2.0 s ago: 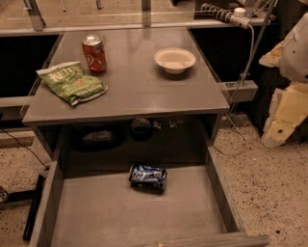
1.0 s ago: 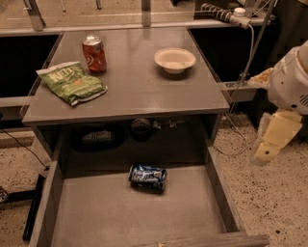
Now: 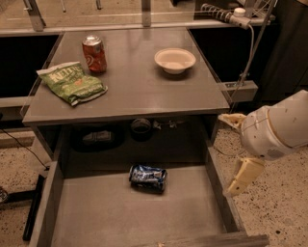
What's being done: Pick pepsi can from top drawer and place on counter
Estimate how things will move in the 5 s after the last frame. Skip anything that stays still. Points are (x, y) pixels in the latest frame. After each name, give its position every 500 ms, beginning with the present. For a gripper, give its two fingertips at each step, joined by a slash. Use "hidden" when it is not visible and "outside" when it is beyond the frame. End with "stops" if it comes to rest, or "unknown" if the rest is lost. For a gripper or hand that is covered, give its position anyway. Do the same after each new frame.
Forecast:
robot gripper: (219, 117)/(227, 194) (217, 120)/(223, 195) (213, 127)/(211, 197) (199, 138)/(196, 202) (183, 144)/(181, 206) (166, 147)/(164, 209) (145, 150)/(145, 212) (142, 148)/(140, 208) (149, 146)/(144, 205) (154, 147)/(147, 203) (153, 153)/(146, 203)

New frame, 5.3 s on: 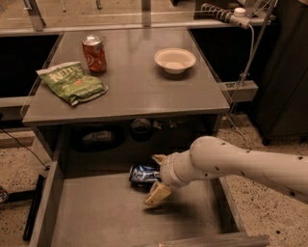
blue pepsi can: (148, 178) (147, 177) (147, 177) (147, 177) (150, 174) (161, 157) (171, 140) (180, 123) (183, 115) (174, 95) (159, 73)
robot gripper: (153, 157)/(146, 203) (150, 163)/(145, 193) (150, 165)/(145, 190) (150, 165)/(146, 190) (152, 162)/(149, 187) (163, 144)/(161, 172) (173, 125)/(171, 156) (182, 106)/(179, 140) (185, 98)/(182, 133) (174, 79)/(174, 112) (156, 56)/(161, 88)

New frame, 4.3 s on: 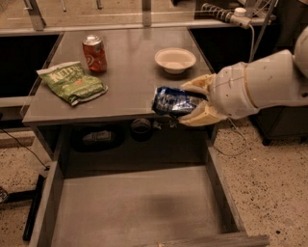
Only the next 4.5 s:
blue pepsi can: (180, 102) (164, 81) (152, 70) (145, 66) (152, 69) (154, 72) (155, 75) stops
robot gripper: (180, 87)/(179, 120) (162, 64)/(165, 96) (151, 54)/(153, 82) (148, 53)/(147, 77) (154, 57)/(152, 80) (156, 60)/(152, 82) (157, 63)/(153, 84) (158, 64)/(153, 85) (158, 64)/(153, 84) (159, 59)/(153, 93)

